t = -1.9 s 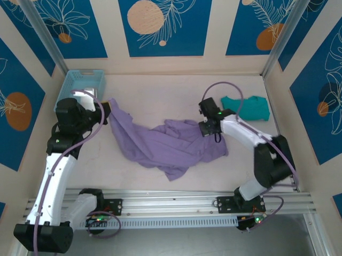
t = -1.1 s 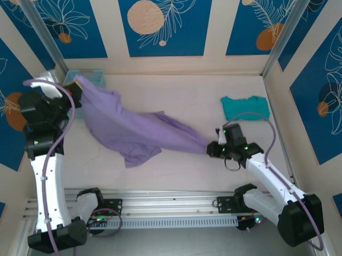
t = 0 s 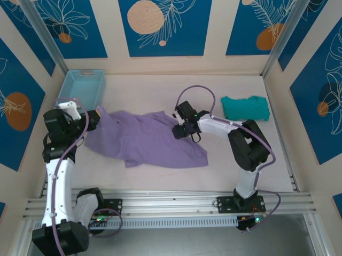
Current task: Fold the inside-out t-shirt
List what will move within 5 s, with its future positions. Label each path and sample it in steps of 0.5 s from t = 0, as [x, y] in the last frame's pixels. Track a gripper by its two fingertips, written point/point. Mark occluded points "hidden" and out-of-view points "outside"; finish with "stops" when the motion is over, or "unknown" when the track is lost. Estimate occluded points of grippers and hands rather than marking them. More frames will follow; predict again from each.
robot's right gripper: [177, 134]/[185, 130] [182, 130]/[186, 127] [193, 126]/[198, 123] [190, 128]/[197, 124] [188, 132]/[194, 129] [192, 126]/[192, 126] [196, 125]/[196, 125] [195, 142]/[196, 142] [192, 137]/[195, 137] [190, 132]/[194, 132] [200, 128]/[201, 128]

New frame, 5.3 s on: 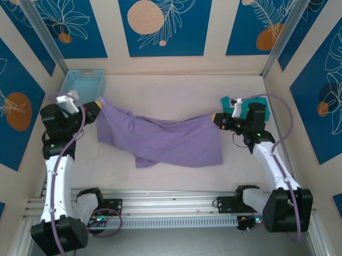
purple t-shirt: [159, 138] [153, 137] [147, 136] [145, 138] [151, 142] [151, 142] [145, 137] [140, 127] [148, 101] [152, 67] [152, 57]
robot's left gripper: [99, 103]/[99, 103] [46, 45]/[46, 45] [58, 68]/[58, 68] [90, 117]/[90, 117] [94, 124]/[94, 124] [93, 121]/[93, 121] [93, 120]/[93, 120] [74, 89]/[74, 89] [39, 56]/[39, 56] [81, 30]/[81, 30] outside
robot's right gripper: [212, 116]/[212, 116] [242, 86]/[242, 86] [217, 97]/[217, 97] [202, 157]/[202, 157] [200, 159]/[204, 161] [200, 162]/[205, 164] [202, 164]/[202, 164] [221, 112]/[222, 112] [265, 88]/[265, 88] [244, 48]/[245, 48] [266, 11]/[266, 11]

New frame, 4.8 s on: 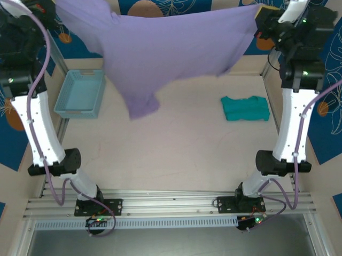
purple t-shirt: [154, 47] [149, 72] [147, 96] [151, 114] [153, 122] [153, 122] [153, 122] [150, 123] stops
robot's left gripper: outside [9, 5]/[9, 5] outside [108, 40]/[114, 38] [128, 74]/[139, 73] [191, 137]/[194, 146] [192, 144]/[192, 146] [177, 149]/[177, 149] stops
robot's right gripper: [261, 8]/[262, 8] [279, 35]/[280, 35] [271, 31]/[272, 31] [216, 47]/[219, 47] [214, 94]/[222, 94] [208, 141]/[217, 141] [214, 144]/[218, 144] [196, 133]/[198, 133] [199, 139]/[206, 138] [196, 142]/[204, 140] [199, 137]/[200, 137]

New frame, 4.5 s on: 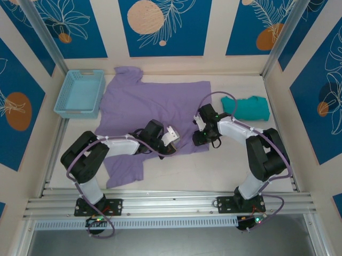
purple t-shirt: [150, 123] [150, 123] [150, 123] [150, 123] [150, 123] [150, 123] [151, 121] [153, 119] [152, 120] [152, 120] [158, 111]
robot's left gripper: [176, 151]/[176, 151] [175, 151]/[175, 151] [176, 150]/[176, 150] [176, 150]/[176, 150] [176, 150]/[176, 150] [176, 150]/[176, 150] [182, 147]/[183, 149] [156, 143]/[163, 146] [119, 175]/[129, 174] [118, 185]/[122, 184] [123, 135]/[123, 135]
robot's right gripper: [196, 142]/[204, 140] [198, 137]/[200, 137] [210, 133]/[213, 133] [205, 139]/[211, 139] [203, 143]/[209, 143] [204, 142]/[205, 142] [216, 133]/[216, 133] [223, 126]/[224, 126] [218, 127]/[218, 127] [217, 127]/[217, 127] [225, 114]/[226, 114]

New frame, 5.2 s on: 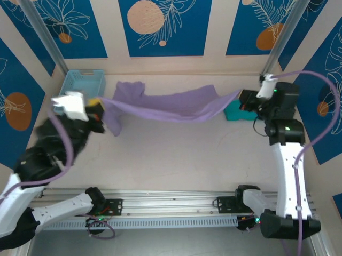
purple t-shirt: [163, 105] [169, 106] [167, 101] [144, 80] [154, 104] [161, 124] [154, 124] [151, 124] stops
robot's left gripper: [99, 100]/[99, 100] [77, 53]/[77, 53] [87, 36]/[87, 36] [0, 50]/[0, 50] [76, 20]/[77, 20] [116, 59]/[124, 59] [115, 95]/[125, 90] [109, 133]/[120, 128] [109, 164]/[120, 158] [108, 183]/[117, 177] [110, 183]/[116, 180]
robot's right gripper: [242, 92]/[242, 92] [253, 66]/[253, 66] [247, 45]/[247, 45] [300, 57]/[301, 57] [273, 38]/[273, 38] [210, 67]/[214, 67] [212, 111]/[221, 112] [213, 151]/[219, 153] [215, 144]/[215, 145] [215, 137]/[216, 138] [216, 137]/[216, 137]

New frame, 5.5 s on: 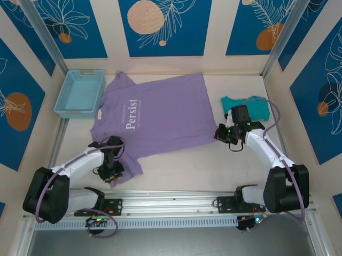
purple t-shirt: [151, 122] [158, 110] [152, 101] [160, 112] [162, 91] [151, 74] [167, 111] [164, 121] [163, 127] stops
robot's left gripper: [114, 180]/[117, 179] [117, 146]/[117, 146] [67, 75]/[67, 75] [76, 34]/[76, 34] [86, 24]/[86, 24] [9, 32]/[10, 32] [69, 10]/[69, 10] [121, 59]/[126, 59] [124, 85]/[134, 81] [118, 131]/[128, 126] [114, 153]/[126, 149]
robot's right gripper: [216, 136]/[217, 136] [221, 131]/[221, 131] [248, 85]/[248, 85] [254, 60]/[255, 61] [254, 50]/[254, 50] [294, 56]/[295, 56] [274, 42]/[275, 42] [219, 68]/[221, 69] [211, 95]/[219, 97] [221, 138]/[231, 142] [227, 153]/[236, 157]

